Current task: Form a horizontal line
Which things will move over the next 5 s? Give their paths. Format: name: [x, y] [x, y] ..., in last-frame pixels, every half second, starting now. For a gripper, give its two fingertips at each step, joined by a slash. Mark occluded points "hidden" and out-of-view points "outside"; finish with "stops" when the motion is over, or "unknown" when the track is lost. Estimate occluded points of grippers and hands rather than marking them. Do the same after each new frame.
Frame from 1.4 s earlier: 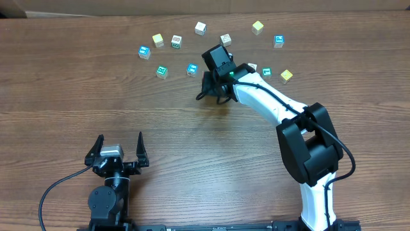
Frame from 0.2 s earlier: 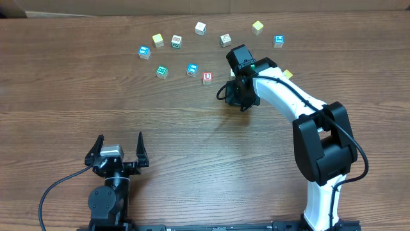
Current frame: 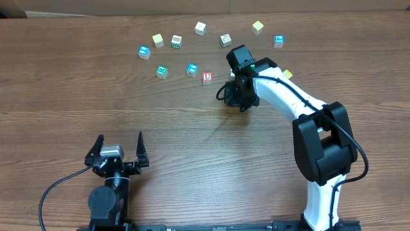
robot's right gripper: [231, 103]/[236, 104] [231, 104]/[236, 104] [230, 104]/[236, 104] [229, 102]/[236, 103] [229, 104]/[236, 104] [229, 103]/[236, 103] [230, 103]/[237, 104] [227, 103]/[239, 104] [229, 102]/[237, 102] [226, 103]/[240, 102] [225, 60]/[245, 60]

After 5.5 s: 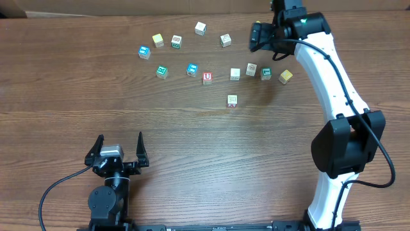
robot's right gripper: [254, 41]/[281, 44] [262, 37]/[293, 42] [267, 16]/[298, 21] [269, 18]/[297, 23] [273, 32]/[297, 37] [269, 36]/[293, 41] [271, 36]/[291, 39] [269, 36]/[290, 40] [254, 16]/[280, 19] [213, 25]/[238, 23] [214, 41]/[237, 39]

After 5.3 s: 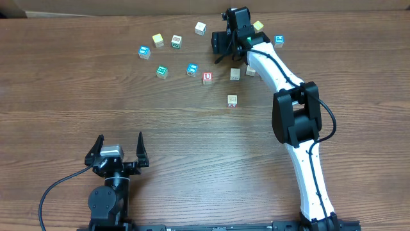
robot's right gripper: [216, 41]/[235, 39] [217, 38]/[233, 37] [218, 38]/[232, 35] [221, 41]/[233, 39] [224, 39]/[232, 38] [227, 16]/[244, 13] [223, 35]/[242, 33] [223, 39]/[237, 37] [224, 40]/[232, 39] [225, 39]/[231, 39] [234, 22]/[239, 21]

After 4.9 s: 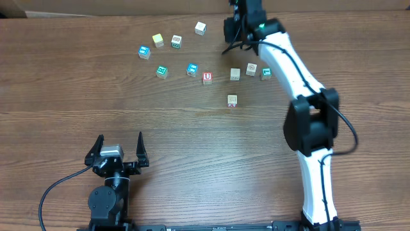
white picture block with red side: hidden hidden [259, 77] [258, 86] [255, 104] [254, 110] [253, 112] [253, 112] [253, 114] stops
robot's right gripper: [230, 25]/[236, 24] [246, 42]/[252, 41] [256, 74]/[263, 73] [256, 82]/[263, 82] [253, 103]/[259, 104] [249, 106]/[261, 106] [247, 107]/[264, 107] [251, 100]/[264, 101] [261, 110]/[274, 112] [268, 116]/[280, 118] [283, 132]/[283, 132]

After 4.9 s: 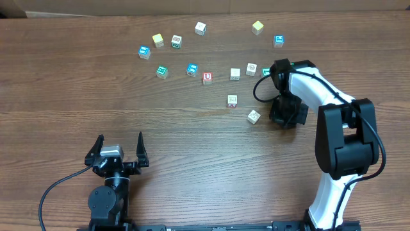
white picture block with red side: [254, 117] [254, 117] hidden hidden [248, 104] hidden [247, 101] stops
robot's right gripper: [286, 129]/[287, 129] [266, 134]/[266, 134] [254, 128]/[255, 128] [248, 117]/[250, 118] [255, 124]/[257, 124] [250, 114]/[253, 115] [254, 118]/[256, 119] [261, 108]/[263, 109] [254, 106]/[257, 107] [253, 105]/[255, 106] [253, 101]/[256, 101]

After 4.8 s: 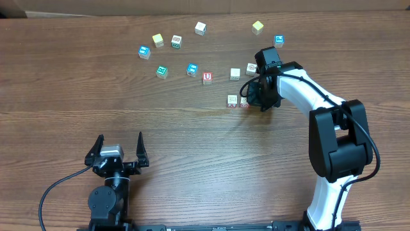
robot's right gripper: [253, 102]/[256, 102] [250, 102]/[253, 103] [249, 102]/[253, 102] [249, 101]/[253, 102] [248, 101]/[252, 101] [249, 100]/[252, 100] [248, 98]/[251, 98] [248, 97]/[251, 97] [276, 100]/[278, 101] [329, 104]/[343, 113] [338, 102]/[361, 122]

